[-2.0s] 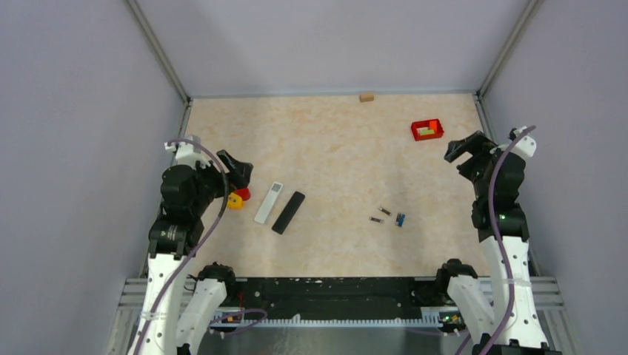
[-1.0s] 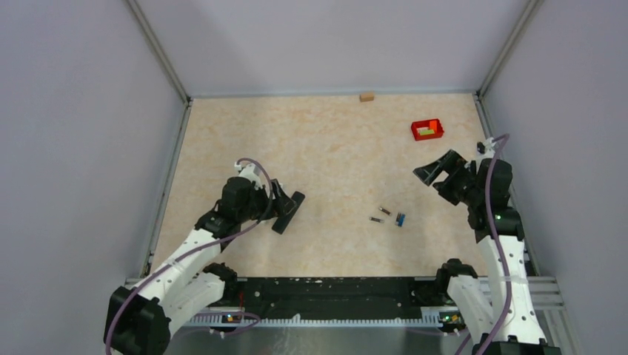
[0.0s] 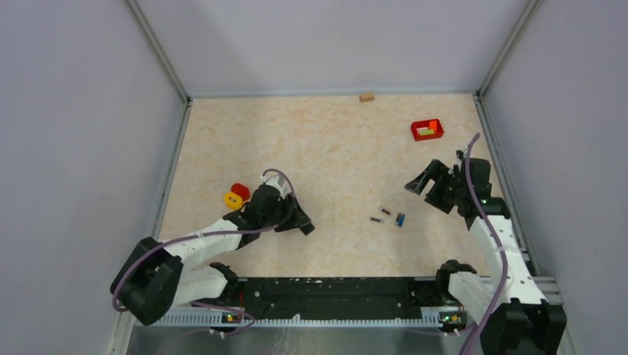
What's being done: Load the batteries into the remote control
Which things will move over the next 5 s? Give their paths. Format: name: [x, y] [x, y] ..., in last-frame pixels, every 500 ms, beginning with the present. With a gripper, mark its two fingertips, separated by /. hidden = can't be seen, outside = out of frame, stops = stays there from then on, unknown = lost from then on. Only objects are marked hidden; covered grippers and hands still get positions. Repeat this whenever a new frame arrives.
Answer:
black remote control: [297, 216] [295, 216] [295, 216] [295, 216] [295, 213] [296, 196] [294, 190] [292, 192] [291, 193] [293, 175] [294, 153]
black battery cover: [306, 228] [308, 225] [308, 225] [308, 225] [308, 222] [307, 210] [305, 206] [304, 207] [302, 209] [304, 190] [308, 166]
robot's left gripper: [297, 223]/[309, 219] [284, 202]/[301, 196] [235, 192]/[255, 174] [217, 195]/[235, 174] [217, 198]/[233, 177] [258, 197]/[272, 183] [286, 192]/[295, 185] [288, 189]/[295, 183] [291, 185]/[292, 184] [292, 164]/[293, 164] [293, 142]/[293, 141]
robot's right gripper: [406, 186]/[424, 198] [348, 207]/[368, 202] [300, 211]/[319, 202] [290, 227]/[305, 214] [296, 222]/[303, 215] [301, 207]/[310, 202] [293, 198]/[302, 193] [289, 199]/[297, 194] [290, 201]/[298, 196] [311, 180]/[330, 179] [308, 153]/[315, 162]

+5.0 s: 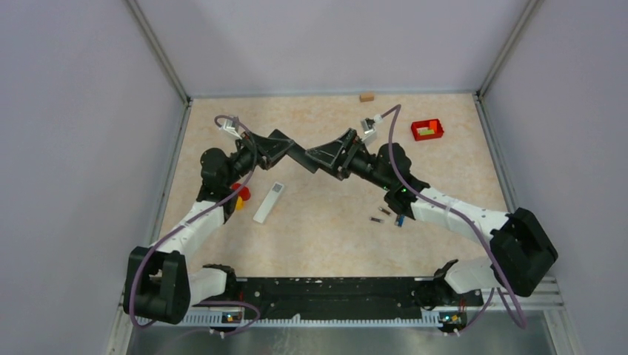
black battery cover: [308, 164] [312, 161] [314, 158] [314, 156] [313, 152] [312, 153] [310, 159] [311, 161] [316, 160] [331, 150] [356, 157]
robot's right gripper: [306, 152]/[313, 161] [301, 153]/[302, 156] [305, 152]/[306, 153] [304, 150]/[305, 151] [306, 151]/[309, 158] [308, 152]/[312, 161] [311, 160]/[314, 164] [312, 163]/[314, 165] [310, 156]/[311, 158] [314, 157]/[315, 158] [354, 160]/[355, 161]

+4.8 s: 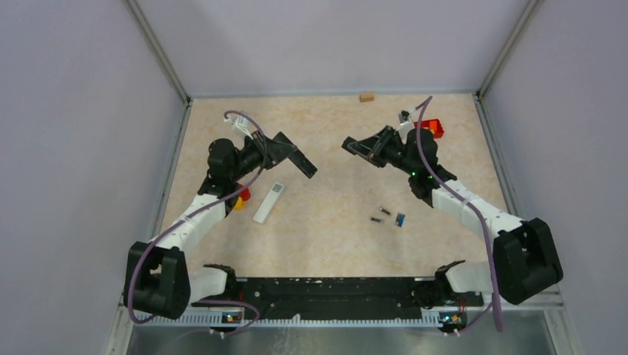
black remote control: [295, 155] [300, 162] [306, 167] [314, 172] [315, 175] [310, 169] [303, 164] [300, 167] [298, 169] [299, 171] [307, 166]
black battery cover: [351, 146] [365, 179] [368, 186] stops
small dark battery: [385, 211] [385, 211] [385, 211] [385, 211] [385, 211] [385, 211] [385, 211] [385, 211] [385, 211] [383, 212] [379, 195]
robot's left gripper: [295, 147]/[296, 146] [301, 153]/[302, 153] [307, 158]/[308, 158] [318, 166]/[319, 166] [321, 165]/[322, 168] [321, 161]/[321, 161] [305, 155]/[306, 155] [301, 159]/[303, 159] [302, 160]/[304, 160] [303, 161]/[305, 161] [310, 157]/[311, 157]
robot's right gripper: [349, 146]/[350, 147] [364, 185]/[365, 186] [367, 174]/[381, 178] [323, 187]/[328, 175] [313, 192]/[313, 191] [310, 189]/[311, 185] [342, 177]/[349, 176] [372, 196]/[380, 194] [378, 209]/[385, 206] [380, 208]/[382, 208] [378, 191]/[379, 191]

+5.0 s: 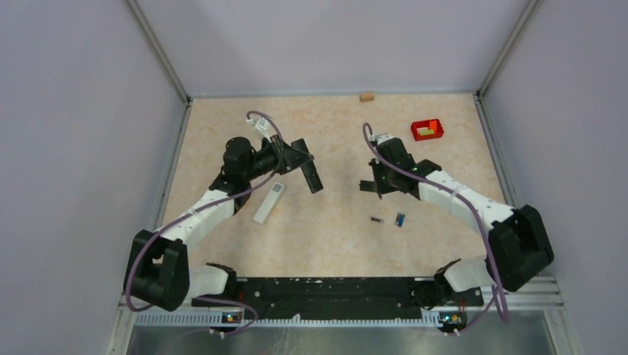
black remote control: [307, 166] [320, 158] [320, 155] [320, 154] [320, 154] [319, 153] [319, 148] stops
small dark battery: [379, 193] [331, 165] [325, 167] [327, 171] [328, 174] [328, 173] [329, 167] hidden [330, 163] hidden hidden
robot's left gripper: [311, 156]/[312, 156] [324, 147]/[324, 147] [325, 144]/[325, 143] [325, 144]/[325, 143] [325, 143]/[325, 143] [325, 142]/[325, 142] [325, 137]/[325, 136] [324, 131]/[324, 130] stops
robot's right gripper: [376, 187]/[377, 187] [330, 155]/[331, 154] [319, 156]/[320, 155] [323, 158]/[324, 157] [321, 162]/[323, 161] [319, 166]/[325, 163] [317, 155]/[338, 153] [318, 161]/[336, 173] [320, 146]/[328, 162] [319, 149]/[325, 160] [320, 153]/[322, 158]

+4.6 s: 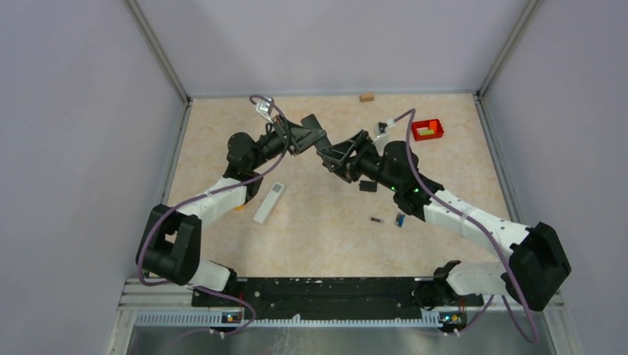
black remote control: [319, 143] [316, 147] [314, 151] [309, 159] [303, 165] [295, 162] [289, 160] [290, 160] [293, 162] [311, 169] [330, 176]
small dark battery: hidden hidden hidden [317, 176] [310, 182] [302, 179] [297, 177] [297, 177] [301, 178] [317, 185] [334, 192]
small dark battery: [377, 220] [377, 220] [377, 220] [377, 220] [377, 220] [377, 220] [377, 220] [377, 219] [375, 216] [359, 204] [343, 192]
robot's left gripper: [325, 132]/[325, 131] [325, 130]/[325, 129] [325, 134]/[326, 133] [313, 151]/[314, 151] [309, 158]/[310, 157] [295, 151]/[297, 150] [293, 150]/[294, 150] [293, 151]/[294, 151] [295, 152]/[296, 151] [325, 168]/[326, 167] [337, 168]/[337, 167]
robot's right gripper: [319, 151]/[323, 161] [320, 152]/[322, 157] [337, 141]/[344, 154] [368, 186]/[379, 186] [368, 213]/[380, 206] [370, 220]/[379, 212] [374, 221]/[376, 218] [375, 220]/[380, 215] [374, 213]/[374, 213] [343, 178]/[344, 178] [338, 188]/[340, 188]

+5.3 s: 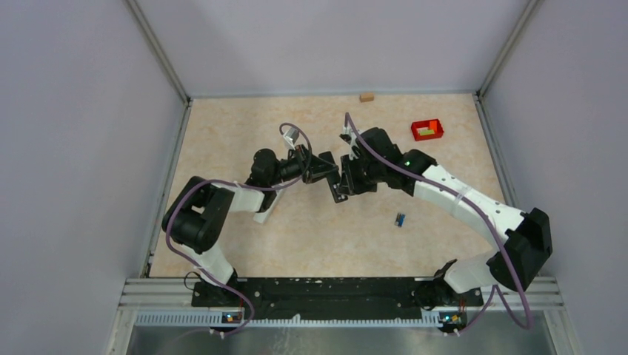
black remote control: [333, 177] [333, 177] [333, 177] [333, 168] [330, 154] [330, 148] stops
small dark battery: [337, 193] [337, 193] [337, 193] [339, 181] [336, 165] [335, 159] stops
small dark battery: [341, 192] [341, 193] [341, 193] [342, 180] [340, 164] [339, 157] stops
robot's left gripper: [337, 167]/[338, 166] [337, 168]/[337, 166] [337, 168]/[338, 167] [336, 159]/[336, 157] [334, 145]/[334, 142] [333, 140]/[332, 137] stops
robot's right gripper: [339, 191]/[341, 191] [339, 194]/[342, 193] [338, 191]/[345, 189] [333, 170]/[353, 168] [338, 161]/[352, 164] [342, 157]/[347, 159] [343, 157]/[345, 158] [344, 155]/[349, 158] [342, 157]/[346, 160] [343, 156]/[345, 158] [345, 161]/[346, 163]

